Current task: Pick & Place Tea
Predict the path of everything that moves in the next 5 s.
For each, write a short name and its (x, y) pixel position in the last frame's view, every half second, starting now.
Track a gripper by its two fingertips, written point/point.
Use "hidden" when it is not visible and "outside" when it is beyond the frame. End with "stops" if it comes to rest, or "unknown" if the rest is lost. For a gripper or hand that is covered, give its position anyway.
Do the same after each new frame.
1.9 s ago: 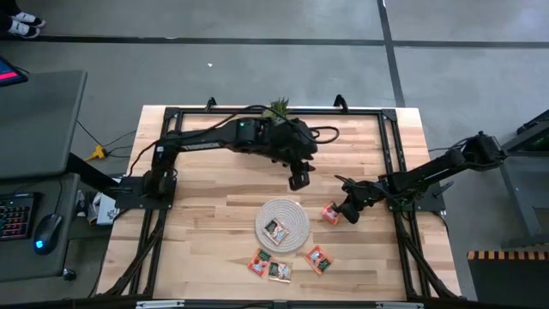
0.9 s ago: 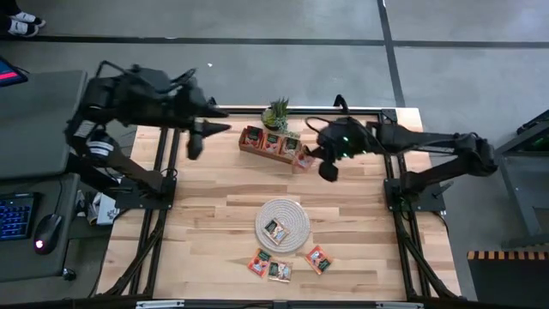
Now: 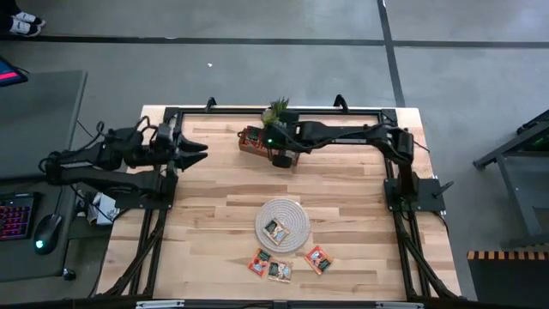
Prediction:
robot's left gripper: (209, 147)/(209, 154) (208, 154)/(208, 160) (210, 156)/(210, 162) (210, 156)/(210, 162) (210, 157)/(210, 163) (210, 157)/(210, 163) (210, 157)/(210, 163) (210, 157)/(210, 163) (214, 159)/(214, 165) (232, 175)/(233, 180) (244, 202)/(246, 206)
robot's right gripper: (278, 138)/(278, 138) (272, 135)/(272, 135) (272, 133)/(272, 133) (272, 137)/(272, 137) (273, 145)/(273, 145) (274, 147)/(274, 146) (272, 149)/(273, 143) (271, 137)/(273, 130) (273, 150)/(275, 144) (289, 177)/(289, 177) (293, 219)/(293, 219)

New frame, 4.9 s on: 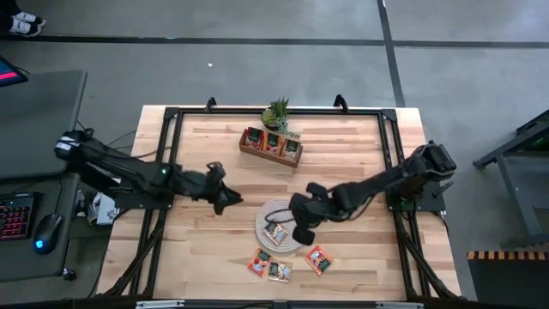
robot's left gripper: (241, 196)/(243, 200) (259, 219)/(261, 221) (268, 234)/(271, 237) (261, 233)/(265, 237) (256, 232)/(261, 236) (256, 232)/(261, 236) (257, 229)/(262, 232) (261, 230)/(266, 231) (263, 231)/(269, 232) stops
robot's right gripper: (295, 214)/(295, 214) (289, 225)/(289, 225) (289, 231)/(289, 231) (285, 235)/(285, 235) (283, 235)/(283, 235) (283, 235)/(283, 235) (283, 234)/(283, 234) (283, 235)/(283, 235) (282, 234)/(282, 233) stops

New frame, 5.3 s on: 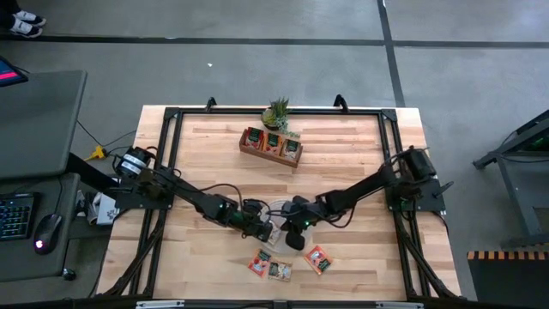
beige tea packet: (272, 233) (270, 225) (279, 199) (280, 193) (280, 193) (280, 193) (280, 193) (280, 193) (281, 187) (283, 174) (289, 147)
robot's left gripper: (266, 232)/(266, 232) (265, 225)/(265, 225) (273, 196)/(273, 196) (272, 189)/(272, 189) (272, 189)/(272, 189) (272, 189)/(272, 189) (272, 189)/(272, 189) (272, 189)/(272, 189) (271, 183)/(272, 194) (237, 148)/(244, 161) (212, 130)/(222, 142)
robot's right gripper: (281, 230)/(281, 230) (287, 226)/(287, 226) (292, 205)/(292, 205) (289, 196)/(289, 186) (284, 189)/(285, 177) (280, 193)/(281, 182) (279, 189)/(279, 185) (279, 188)/(279, 188) (279, 187)/(279, 187) (283, 169)/(283, 169) (290, 142)/(290, 142)

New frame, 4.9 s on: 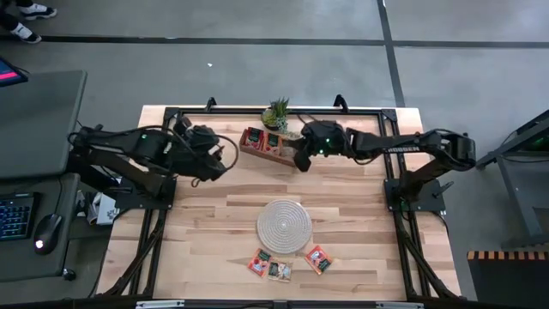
robot's left gripper: (215, 133)/(224, 145) (205, 133)/(215, 144) (205, 138)/(215, 148) (206, 138)/(216, 148) (206, 138)/(216, 147) (213, 151)/(222, 160) (241, 197)/(247, 202) (251, 235)/(257, 244) (269, 252)/(273, 265) (291, 256)/(293, 268) (315, 241)/(319, 250)
robot's right gripper: (289, 145)/(289, 145) (291, 138)/(291, 138) (289, 146)/(289, 146) (293, 148)/(293, 148) (291, 151)/(295, 146) (304, 154)/(306, 148) (321, 201)/(320, 193) (313, 234)/(313, 226) (316, 258)/(318, 251) (328, 274)/(330, 265) (347, 276)/(350, 268)

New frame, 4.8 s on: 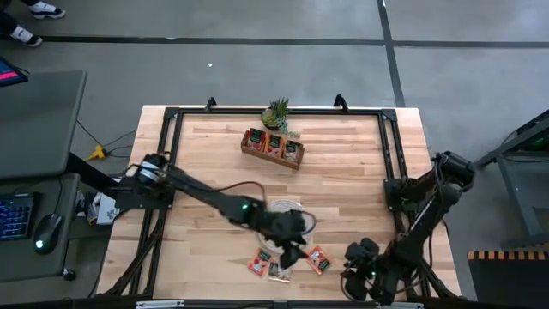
robot's left gripper: (306, 244)/(308, 256) (319, 252)/(323, 261) (319, 260)/(322, 267) (319, 260)/(319, 260) (319, 257)/(319, 257) (313, 256)/(313, 256) stops
robot's right gripper: (342, 275)/(344, 267) (352, 275)/(355, 267) (354, 277)/(357, 268) (353, 277)/(356, 269) (349, 276)/(352, 268) (347, 277)/(350, 270) (339, 277)/(342, 270) (331, 261)/(339, 254) (327, 265)/(337, 258) (314, 261)/(322, 256) (319, 259)/(322, 258)

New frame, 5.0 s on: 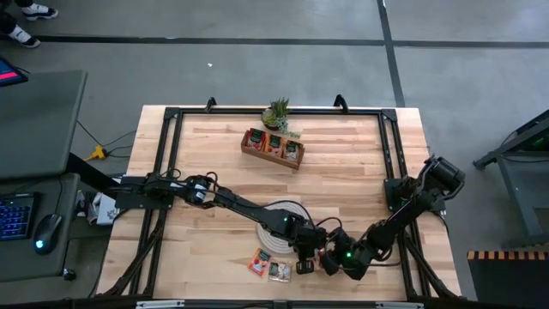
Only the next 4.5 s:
red tea packet: (322, 259) (331, 256) (341, 253) (344, 245) (339, 230) hidden hidden hidden hidden hidden
robot's left gripper: (310, 254)/(310, 254) (314, 254)/(314, 254) (307, 240)/(308, 244) (303, 224)/(303, 229) (281, 204)/(282, 209) (274, 181)/(275, 186) (264, 166)/(264, 171) (277, 177)/(278, 181) (289, 182)/(289, 187) (295, 178)/(296, 189)
robot's right gripper: (319, 259)/(322, 258) (330, 258)/(330, 258) (344, 256)/(344, 256) (352, 247)/(352, 247) (346, 227)/(346, 227) (338, 201)/(338, 201) (314, 189)/(314, 189) (313, 180)/(313, 180) stops

